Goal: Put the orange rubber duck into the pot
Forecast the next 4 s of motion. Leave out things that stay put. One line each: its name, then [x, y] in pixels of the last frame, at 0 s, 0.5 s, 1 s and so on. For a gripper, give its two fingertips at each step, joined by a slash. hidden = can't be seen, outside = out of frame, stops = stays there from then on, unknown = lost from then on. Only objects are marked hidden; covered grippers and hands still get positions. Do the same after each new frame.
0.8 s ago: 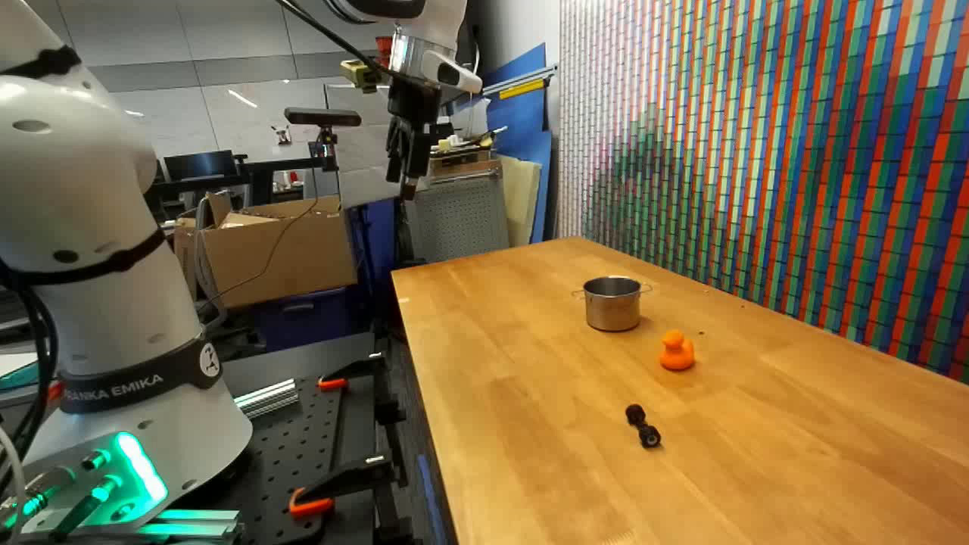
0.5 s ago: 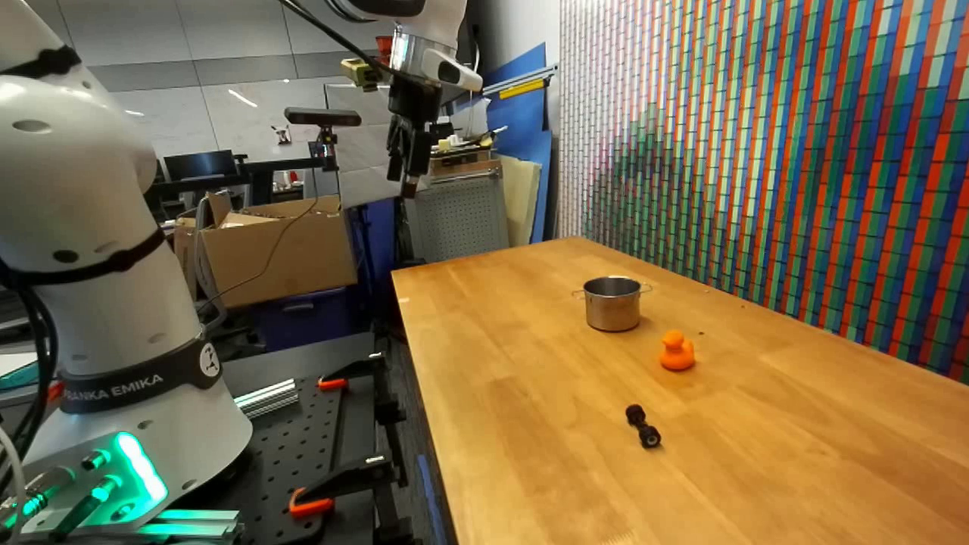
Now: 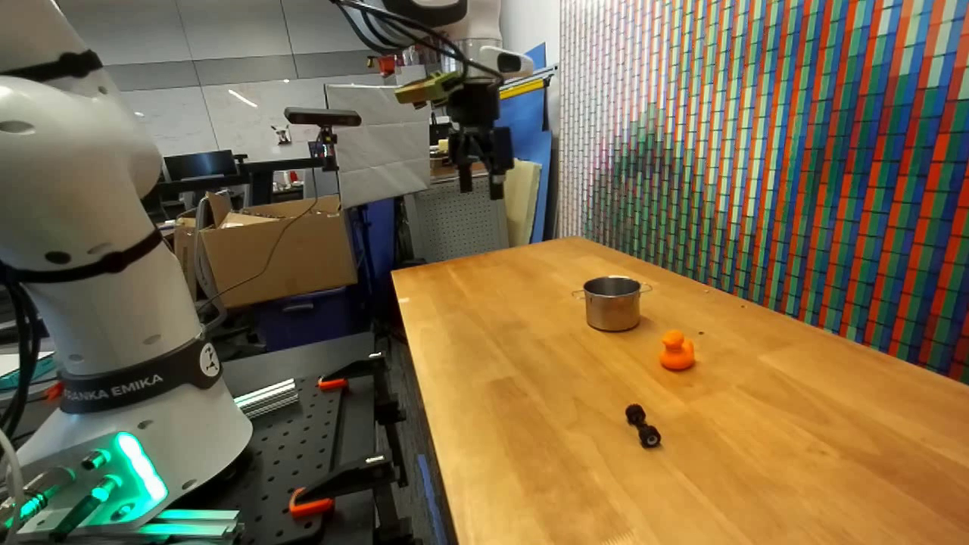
orange rubber duck: [677, 351] [677, 351] [677, 351] [677, 351] [677, 351] [675, 351] [661, 343] [637, 327] [614, 311]
gripper: [496, 199]/[468, 193] [649, 206]/[600, 215] [746, 284]/[683, 288] [717, 327]/[664, 318] [695, 358]/[647, 343] [683, 369]/[659, 360] [681, 349]/[661, 342] [655, 265]/[637, 261] [615, 275]/[599, 269]

